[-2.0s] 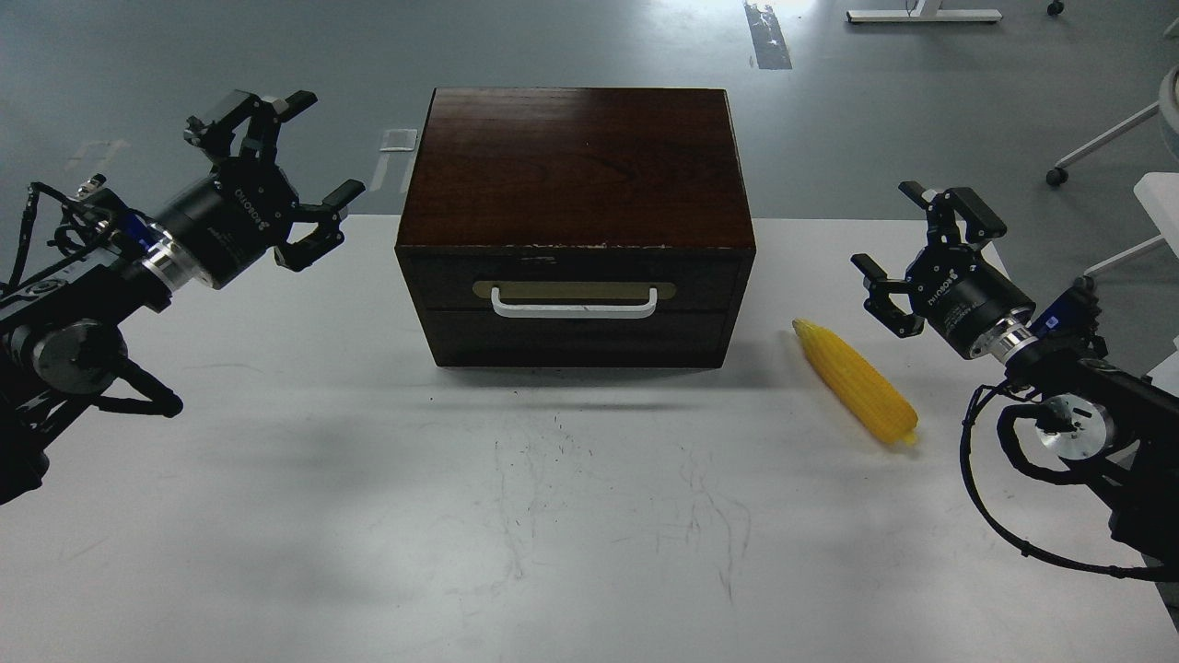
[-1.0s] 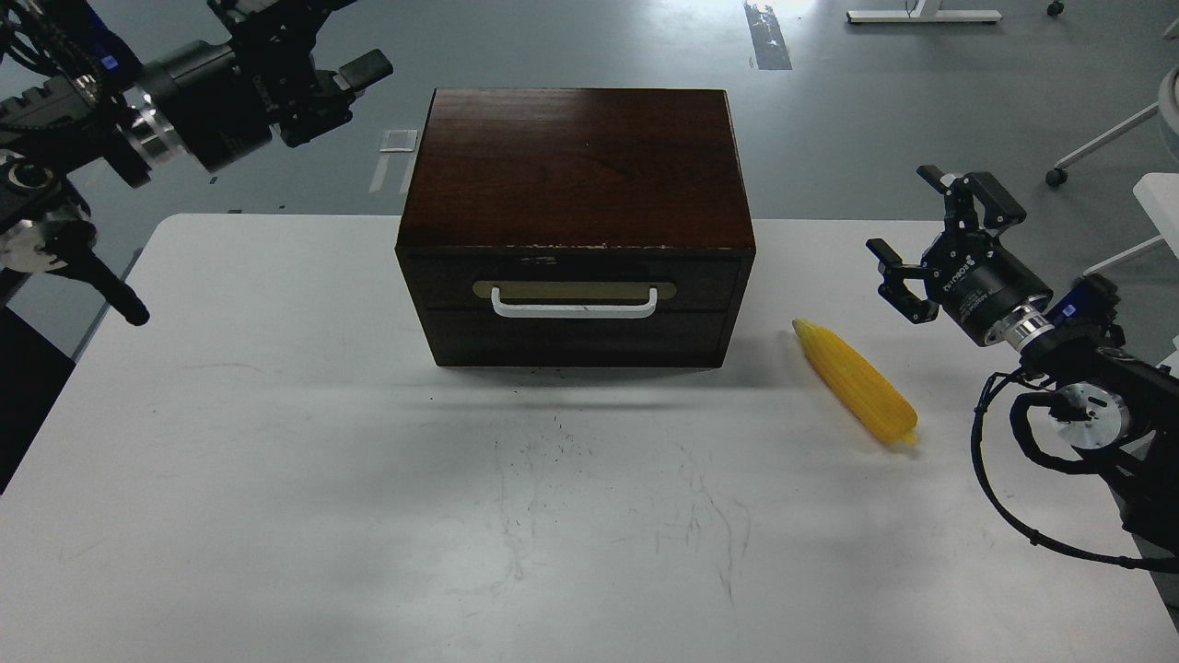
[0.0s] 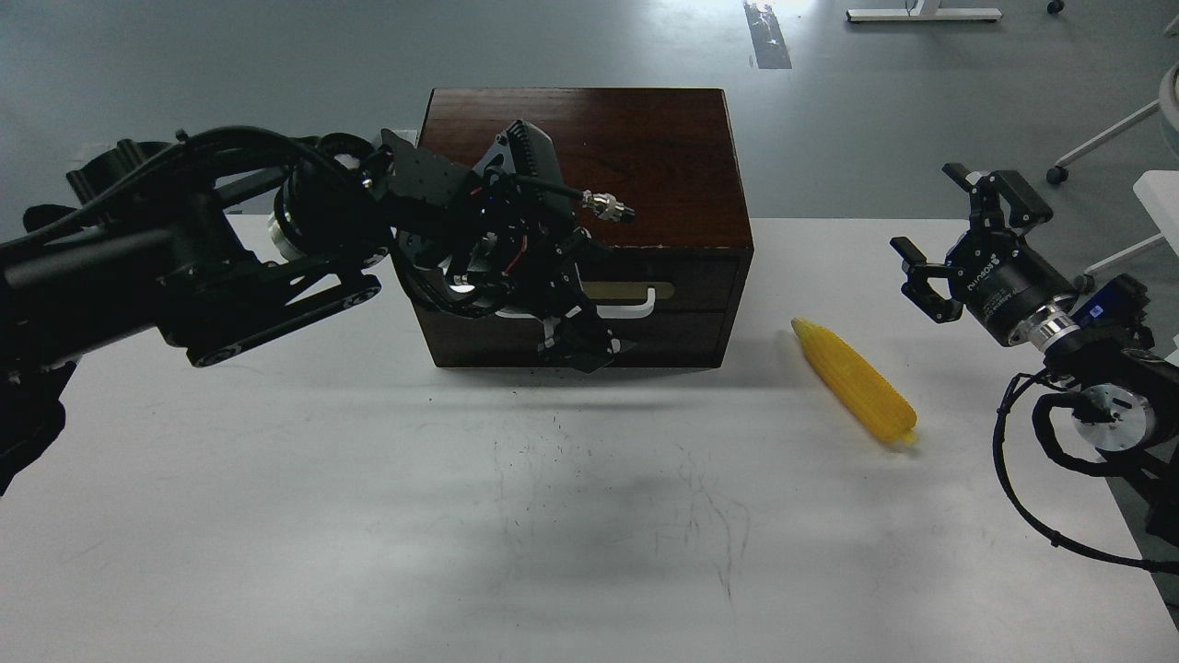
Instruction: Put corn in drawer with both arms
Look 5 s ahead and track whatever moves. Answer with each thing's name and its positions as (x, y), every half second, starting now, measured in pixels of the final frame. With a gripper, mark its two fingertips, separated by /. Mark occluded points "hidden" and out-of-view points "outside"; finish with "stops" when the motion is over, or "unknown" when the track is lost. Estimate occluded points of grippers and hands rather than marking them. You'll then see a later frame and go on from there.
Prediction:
wooden drawer with white handle: (575, 284) (575, 284) (575, 284) (575, 284) (575, 293) (575, 315) (575, 333) stops
robot's left gripper: (632, 339)/(610, 259) (612, 362)/(597, 283) (597, 374)/(583, 297) (594, 380)/(579, 303) (600, 417)/(592, 337) (600, 466)/(602, 379) (601, 477)/(606, 387) (629, 430)/(633, 334) (697, 228)/(652, 196) (416, 13)/(435, 98) (301, 74)/(350, 150)
robot's right gripper: (952, 165)/(899, 233) (957, 166)/(904, 234) (965, 163)/(911, 231) (968, 161)/(913, 230) (974, 161)/(919, 229) (983, 159)/(927, 227) (987, 157)/(931, 226) (989, 155)/(932, 224) (996, 150)/(938, 220) (1014, 148)/(956, 218) (976, 169)/(935, 242)

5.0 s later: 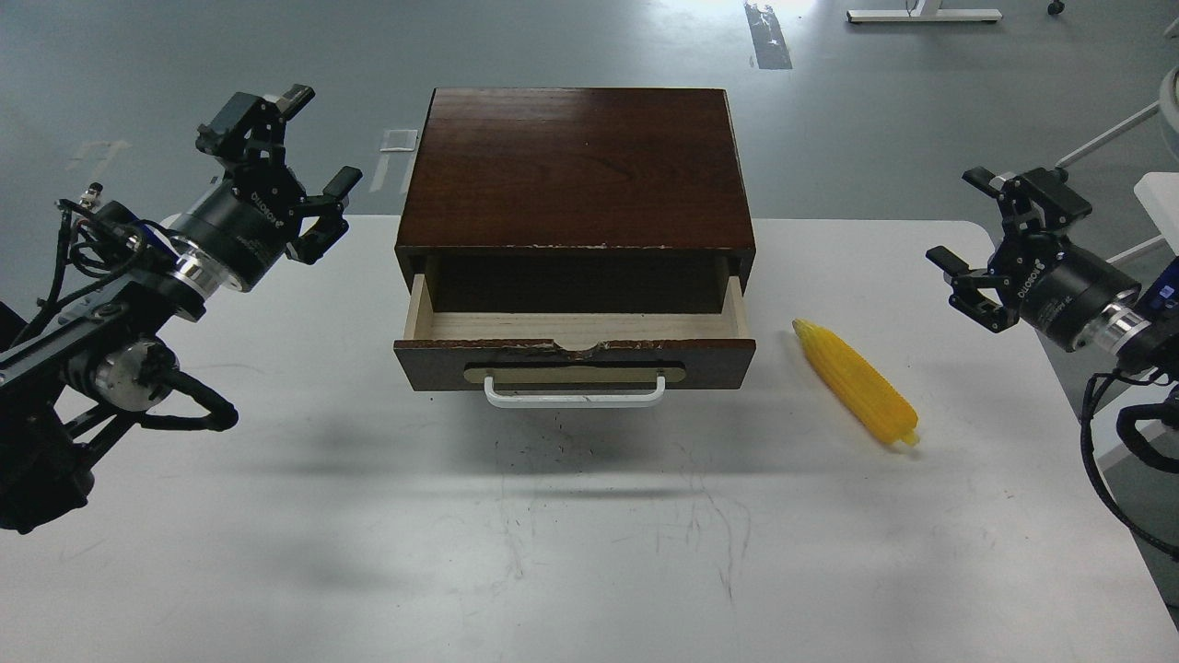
yellow corn cob: (857, 383) (857, 383) (857, 383) (857, 383) (855, 347) (798, 244) (616, 167) (574, 272) (577, 296) (586, 306) (593, 324)
robot's left gripper: (301, 73)/(350, 149) (304, 77)/(355, 154) (307, 78)/(358, 154) (308, 77)/(359, 153) (308, 79)/(359, 155) (306, 75)/(357, 152) (301, 68)/(354, 145) (290, 64)/(343, 142) (279, 56)/(334, 135) stops
robot's right gripper: (979, 167)/(937, 240) (912, 210)/(938, 252) (837, 344)/(891, 343) (816, 379)/(869, 370) (836, 387)/(852, 383) (818, 204)/(838, 196) (616, 178)/(633, 156) (581, 294)/(586, 265) (586, 326)/(592, 283) (587, 332)/(595, 277) (564, 238)/(596, 159)

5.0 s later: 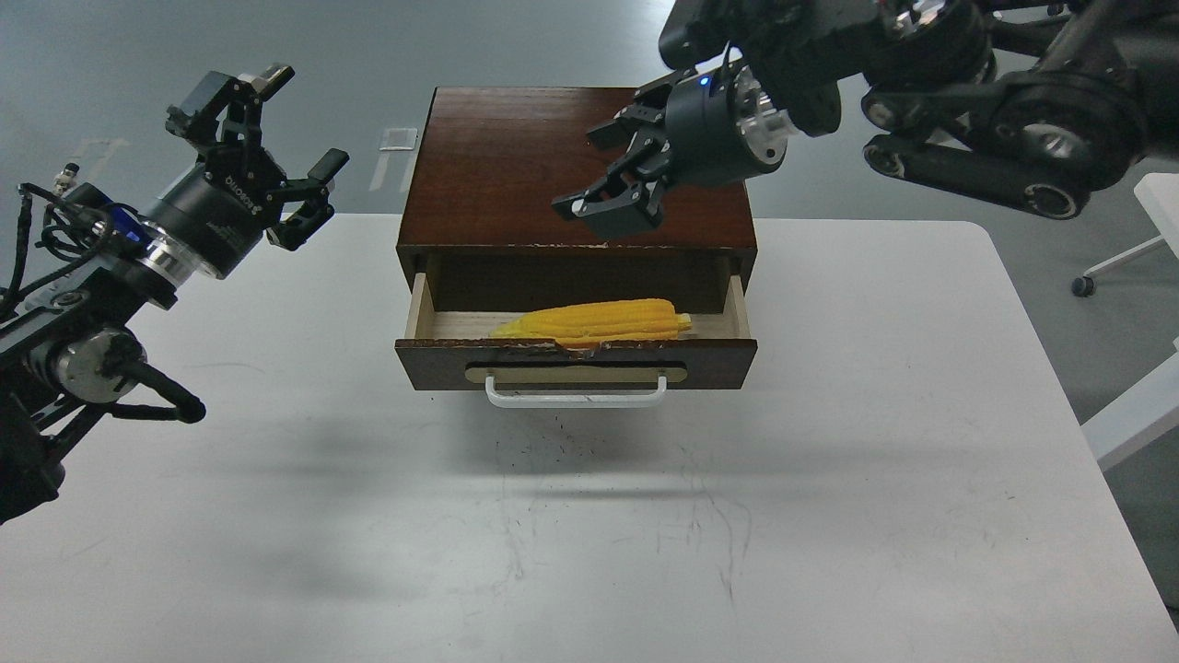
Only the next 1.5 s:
robot's left gripper: (279, 54)/(336, 133) (294, 58)/(349, 138) (300, 68)/(354, 146) unknown
robot's right gripper: (564, 232)/(598, 154) (728, 45)/(765, 83) (892, 84)/(856, 159) unknown

